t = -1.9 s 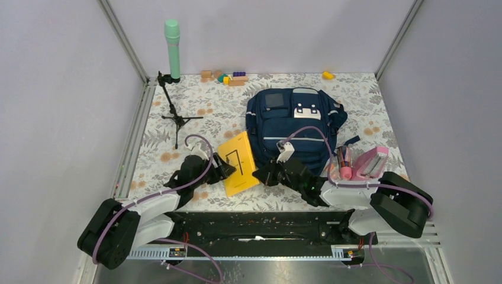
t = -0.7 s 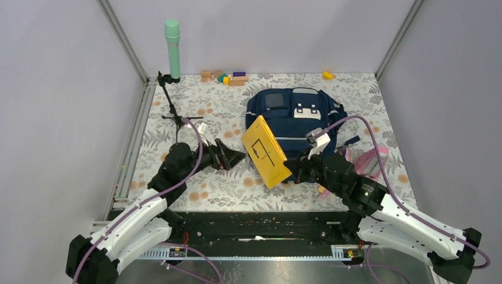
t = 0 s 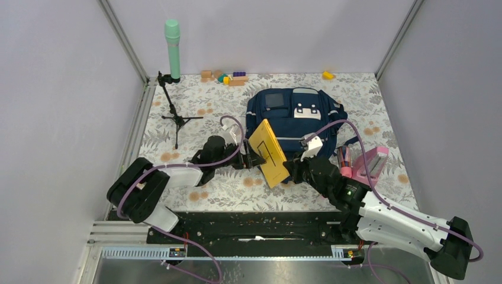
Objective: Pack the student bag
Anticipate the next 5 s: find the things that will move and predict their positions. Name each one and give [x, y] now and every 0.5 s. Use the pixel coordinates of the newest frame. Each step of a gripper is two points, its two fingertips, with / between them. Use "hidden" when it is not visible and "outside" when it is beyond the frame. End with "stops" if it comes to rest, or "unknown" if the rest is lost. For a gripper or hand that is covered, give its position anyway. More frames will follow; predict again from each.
yellow book: [269, 153] [269, 152] [268, 151] [268, 149] [293, 129] [330, 127] [334, 131] [335, 137] [330, 148] [285, 166] [263, 169]
navy blue backpack: [293, 132] [295, 131] [296, 131] [296, 131] [296, 131] [296, 131] [295, 131] [293, 131] [288, 134] [271, 135] [260, 136]
robot's left gripper: [254, 161]/[266, 160] [261, 162]/[270, 162] [263, 161]/[271, 161] [262, 162]/[272, 163] [261, 145]/[275, 155] [288, 150]/[299, 165] [291, 153]/[302, 167] [292, 150]/[292, 150] [281, 122]/[281, 122] [258, 116]/[259, 116] [251, 123]/[251, 123]
robot's right gripper: [285, 161]/[285, 161] [283, 163]/[283, 163] [274, 168]/[281, 165] [276, 166]/[279, 165] [300, 136]/[303, 135] [329, 148]/[332, 148] [332, 151]/[335, 151] [336, 159]/[339, 159] [333, 173]/[336, 173] [296, 180]/[297, 179] [272, 185]/[274, 186]

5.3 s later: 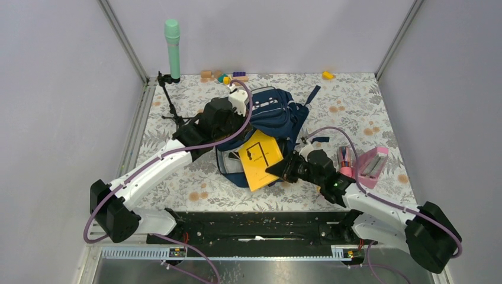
yellow book: [260, 159] [257, 151] [254, 143] [254, 140] [253, 139] [248, 141] [247, 142] [247, 142] [247, 142] hidden hidden
robot's left gripper: [251, 126]/[251, 126] [252, 127]/[253, 127] [252, 126]/[253, 126] [252, 127]/[253, 128] [250, 126]/[250, 127] [243, 125]/[244, 126] [242, 127]/[243, 127] [242, 127]/[243, 128] [242, 127]/[243, 128] [243, 128]/[244, 129] [255, 147]/[256, 148]
robot's right gripper: [267, 169]/[268, 170] [264, 153]/[266, 154] [253, 141]/[256, 143] [257, 139]/[268, 142] [270, 144]/[286, 144] [284, 146]/[295, 141] [281, 144]/[290, 139] [279, 142]/[285, 138] [279, 144]/[282, 142] [282, 145]/[283, 145] [287, 153]/[289, 152]

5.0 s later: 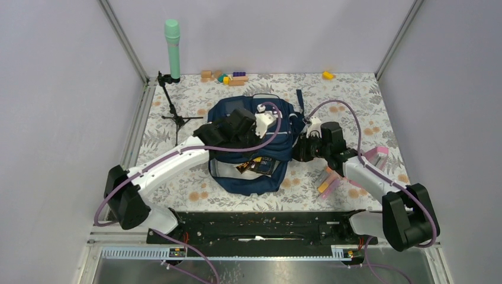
robot's left gripper: [256, 150]/[257, 150] [255, 163]/[256, 164] [252, 164]/[253, 164] [249, 159]/[253, 162] [256, 149]/[268, 166] [255, 146]/[268, 164] [258, 149]/[270, 169] [258, 153]/[267, 172] [265, 162]/[265, 162] stops
robot's right gripper: [287, 154]/[288, 154] [287, 168]/[288, 168] [285, 173]/[286, 173] [283, 180]/[285, 180] [280, 183]/[282, 183] [280, 183]/[281, 183] [280, 184]/[281, 184] [280, 185]/[281, 184] [280, 184]/[282, 184] [274, 191]/[275, 190] [268, 193]/[270, 192]

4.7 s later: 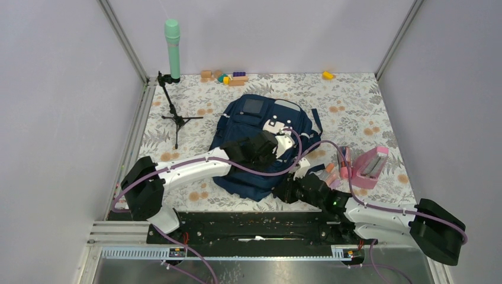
robot's left gripper: [265, 160]/[266, 161] [264, 159]/[264, 160] [264, 158]/[264, 159] [264, 148]/[264, 148] [271, 138]/[271, 138] [253, 129]/[275, 135] [213, 145]/[231, 139] [221, 144]/[233, 140] [227, 143]/[233, 141] [232, 144]/[232, 144] [232, 144]/[233, 143]
robot's right gripper: [272, 191]/[273, 191] [265, 193]/[266, 193] [247, 195]/[248, 194] [257, 187]/[258, 187] [273, 175]/[273, 175] [278, 177]/[278, 177] [276, 178]/[277, 178] [276, 179]/[276, 179] [273, 179]/[274, 179] [271, 182]/[271, 182] [260, 185]/[261, 185]

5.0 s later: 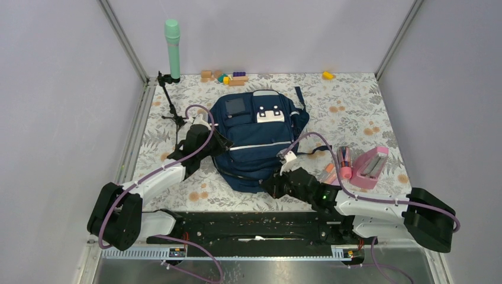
robot's left gripper: [232, 144]/[233, 143] [233, 144]/[233, 143] [234, 144]/[234, 144] [233, 143]/[234, 143] [232, 144]/[233, 144] [225, 150]/[239, 144] [218, 164]/[236, 163] [215, 182]/[232, 180] [218, 184]/[234, 184] [224, 186]/[238, 188] [233, 188]/[245, 190]
robot's right gripper: [260, 185]/[260, 185] [251, 184]/[251, 184] [244, 185]/[244, 184] [232, 181]/[232, 181] [224, 181]/[225, 180] [240, 180]/[247, 167] [274, 174]/[289, 169] [282, 169]/[296, 172] [283, 166]/[285, 167] [294, 148]/[294, 148] [293, 147]/[293, 147]

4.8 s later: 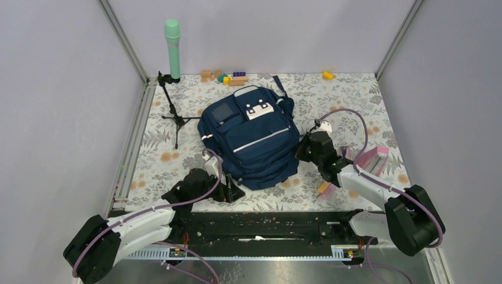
robot's left gripper: [231, 190]/[244, 192] [238, 184]/[247, 185] [240, 182]/[245, 182] [241, 182]/[242, 182] [237, 179]/[237, 179] [238, 179]/[238, 179] [240, 180]/[241, 180] [241, 179]/[242, 179] [238, 177]/[239, 177] [233, 175]/[234, 175] [222, 166]/[222, 166]
robot's right gripper: [293, 147]/[293, 147] [293, 147]/[293, 147] [293, 147]/[293, 147] [294, 146]/[294, 146] [296, 146]/[296, 146] [291, 158]/[301, 159] [277, 174]/[287, 179] [280, 172]/[280, 172] [293, 163]/[293, 163] [297, 163]/[297, 163] [301, 164]/[301, 164]

